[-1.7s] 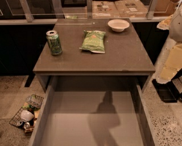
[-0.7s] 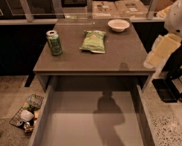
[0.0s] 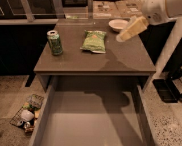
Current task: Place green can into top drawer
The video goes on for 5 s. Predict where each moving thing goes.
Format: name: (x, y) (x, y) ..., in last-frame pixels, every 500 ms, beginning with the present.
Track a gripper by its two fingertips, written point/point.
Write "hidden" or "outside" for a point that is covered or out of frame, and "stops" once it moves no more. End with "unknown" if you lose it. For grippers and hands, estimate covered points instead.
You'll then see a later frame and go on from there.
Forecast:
robot gripper with yellow fingers: (119, 39)/(138, 0) (99, 36)/(119, 1) (90, 38)/(111, 7) (85, 44)/(107, 14) (76, 50)/(99, 25) (67, 55)/(90, 33) (59, 56)/(81, 33) (55, 54)/(76, 32) (51, 52)/(72, 30) (48, 48)/(67, 29) (45, 45)/(61, 30)

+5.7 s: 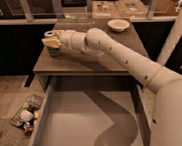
green can: (52, 44) (51, 44) (52, 43) (53, 43) (54, 42) (63, 55) (74, 69) (89, 78) (102, 84) (108, 86) (110, 91)
robot gripper with yellow fingers: (42, 40)/(53, 31) (42, 41)/(52, 32) (41, 40)/(52, 31) (41, 40)/(53, 29) (42, 40)/(53, 27) (51, 54)/(62, 40) (61, 68)/(72, 53) (77, 77)/(88, 62) (92, 83)/(102, 69) (98, 86)/(107, 73) (101, 90)/(109, 78)

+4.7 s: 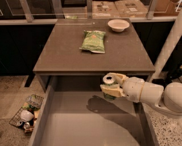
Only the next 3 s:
green can: (109, 87) (110, 92) (110, 98) (111, 99) (111, 100) (111, 100) (111, 103)
robot gripper with yellow fingers: (101, 86)/(109, 74) (102, 92)/(109, 80) (103, 98)/(110, 86) (104, 100)/(111, 87) (104, 100)/(110, 88) (103, 103)/(112, 85) (103, 114)/(117, 81)

